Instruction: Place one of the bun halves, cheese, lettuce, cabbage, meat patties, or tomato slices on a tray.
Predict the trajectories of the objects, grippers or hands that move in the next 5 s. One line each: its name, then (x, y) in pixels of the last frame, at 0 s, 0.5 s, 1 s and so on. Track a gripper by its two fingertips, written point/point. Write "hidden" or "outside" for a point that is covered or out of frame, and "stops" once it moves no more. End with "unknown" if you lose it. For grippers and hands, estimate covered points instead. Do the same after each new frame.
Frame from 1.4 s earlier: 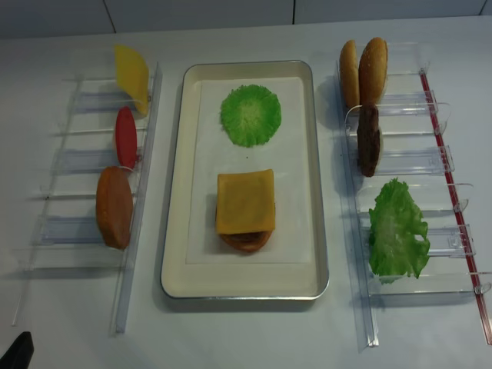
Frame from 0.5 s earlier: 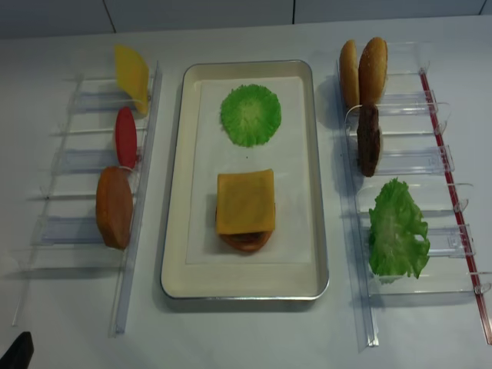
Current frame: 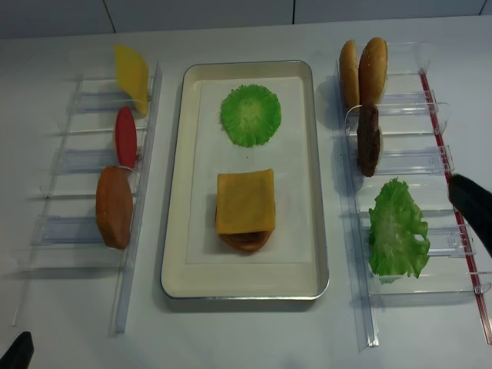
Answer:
sesame bun top: (350, 75) (350, 75) (350, 75) (350, 75) (350, 75) (350, 75) (350, 75) (350, 75) (350, 75) (349, 73) (346, 65)
right gripper: (450, 187)/(452, 178) (401, 149)/(402, 133) (353, 112)/(352, 89) (315, 77)/(320, 50) (321, 50)/(359, 30) (326, 58)/(368, 43) (331, 64)/(371, 54) (337, 66)/(366, 60) (341, 69)/(360, 65) (341, 67)/(358, 63) (338, 55)/(354, 52)

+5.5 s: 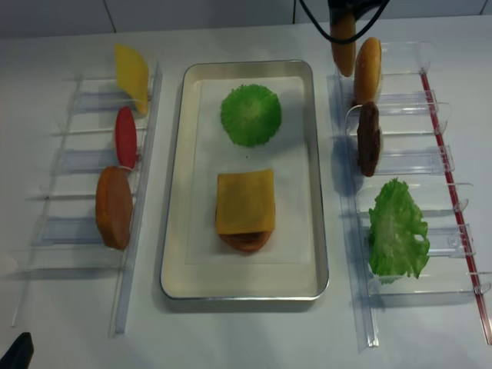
sesame bun top: (343, 41) (330, 70) (311, 102) (282, 139) (255, 180) (240, 206) (239, 199) (245, 185) (245, 187) (244, 193) (243, 195)
right gripper: (334, 27)/(352, 23) (323, 54)/(336, 56) (307, 86)/(316, 91) (282, 123)/(290, 130) (259, 162)/(266, 171) (243, 185)/(253, 194) (243, 177)/(252, 187) (251, 162)/(258, 172) (250, 163)/(258, 173) (248, 170)/(256, 180) (247, 172)/(256, 183)

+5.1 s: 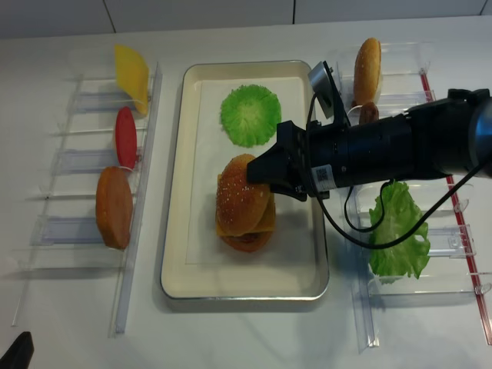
right gripper: (248, 172)/(257, 183) (246, 165)/(263, 181) (248, 168)/(269, 179) (262, 160)/(275, 168) (294, 94)/(304, 112) (344, 52)/(357, 78) (400, 68)/(414, 95) outside outside outside outside

